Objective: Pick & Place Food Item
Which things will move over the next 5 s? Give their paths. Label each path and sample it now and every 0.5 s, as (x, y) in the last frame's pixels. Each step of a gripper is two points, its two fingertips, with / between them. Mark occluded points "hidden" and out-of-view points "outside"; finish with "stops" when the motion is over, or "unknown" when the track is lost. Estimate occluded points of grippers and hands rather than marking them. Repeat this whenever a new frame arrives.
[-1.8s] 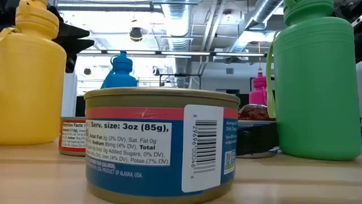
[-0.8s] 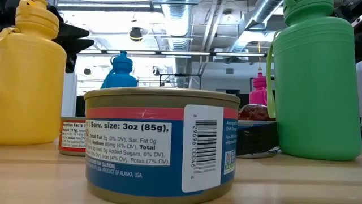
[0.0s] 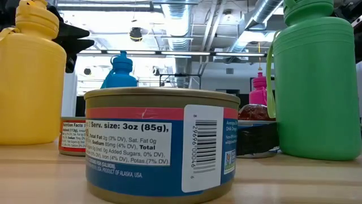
robot's left gripper: (93, 42)/(89, 34) (93, 42)/(89, 34) (95, 26)/(91, 18) outside outside outside outside outside (133, 10)/outside (129, 39)/(129, 31) (128, 55)/(128, 47)
robot's right gripper: (289, 52)/(289, 52) (289, 52)/(289, 52) (289, 47)/(289, 47) (291, 15)/(291, 15) (286, 22)/(286, 22) (286, 23)/(286, 23) (287, 20)/(284, 26) (287, 19)/(284, 28) (285, 24)/(282, 33) stops

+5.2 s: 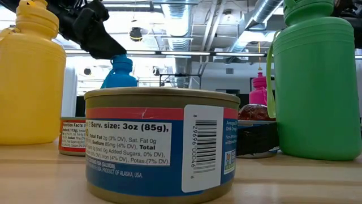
blue water bottle: (119, 95) (122, 95) (124, 95) (124, 95) (124, 95) (131, 84) (146, 60) (164, 67) (169, 82) (169, 93) (169, 97)
robot's left gripper: (127, 58)/(127, 51) (127, 64)/(127, 58) (128, 62)/(128, 54) (129, 69)/(129, 61) (133, 71)/(133, 66) (137, 60)/(138, 54) (143, 23)/(147, 16) (167, 37)/(172, 35) (168, 61)/(174, 58) (168, 72)/(174, 70) (164, 79)/(169, 78)

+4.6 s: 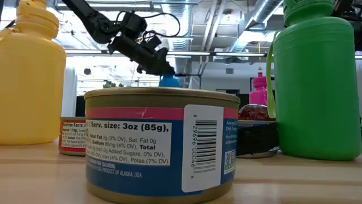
robot's left gripper: (168, 74)/(174, 72) (163, 83)/(169, 82) (163, 83)/(170, 82) (163, 80)/(171, 79) (151, 39)/(160, 33) outside (112, 5)/outside (110, 11)/(111, 7) stops
robot's right gripper: (284, 31)/(281, 39) (283, 32)/(281, 40) (283, 32)/(281, 40) (282, 33)/(280, 43) (292, 3)/(285, 25) (275, 3)/(281, 14) (267, 37)/(279, 40) (254, 62)/(265, 64) (252, 65)/(266, 69) (250, 73)/(264, 76) (248, 73)/(262, 75)

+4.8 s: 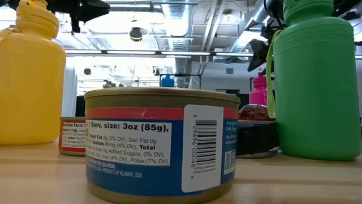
pink water bottle: (260, 102) (260, 102) (259, 102) (256, 97) (253, 77) (231, 66) (204, 71) (193, 89) (189, 99) stops
robot's right gripper: (248, 72)/(262, 75) (248, 76)/(261, 79) (253, 78)/(259, 79) (254, 76)/(255, 76) (253, 58)/(254, 58) (237, 36)/(239, 37) (201, 48)/(202, 48) (189, 69)/(191, 69) (187, 77)/(189, 77) (187, 77)/(190, 78) (185, 75)/(192, 76)

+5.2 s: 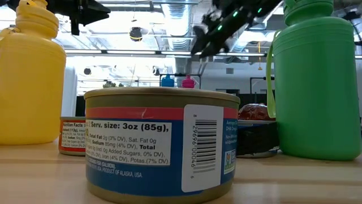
green water bottle: (315, 81) (315, 81) (315, 81) (315, 81) (315, 81) (315, 81) (315, 81) (315, 81) (293, 69) (232, 41) (216, 46)
robot's right gripper: (192, 55)/(201, 58) outside/(236, 8) outside outside outside/(284, 6) outside/(284, 27) outside/(281, 27) (294, 2)/(284, 16) outside/(278, 6) outside/(227, 0) (216, 18)/(217, 19)

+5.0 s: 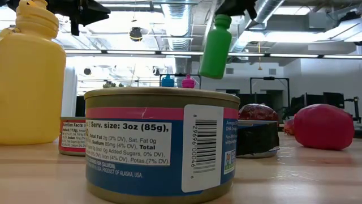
green water bottle: (216, 46) (208, 71) (205, 89) (205, 100) stops
robot's left gripper: (110, 15)/(111, 12) (110, 15)/(111, 12) (110, 15)/(111, 12) (110, 15)/(111, 12) (110, 15)/(111, 12) (111, 11)/(112, 3) outside outside outside (58, 8)/outside (57, 15)/outside
robot's right gripper: (216, 18)/(217, 19) (205, 47)/(206, 47) (199, 66)/(201, 66) (198, 77)/(200, 78) (197, 78)/(201, 78) (198, 50)/(206, 54) (202, 2)/(206, 14) (200, 8)/(204, 20) stops

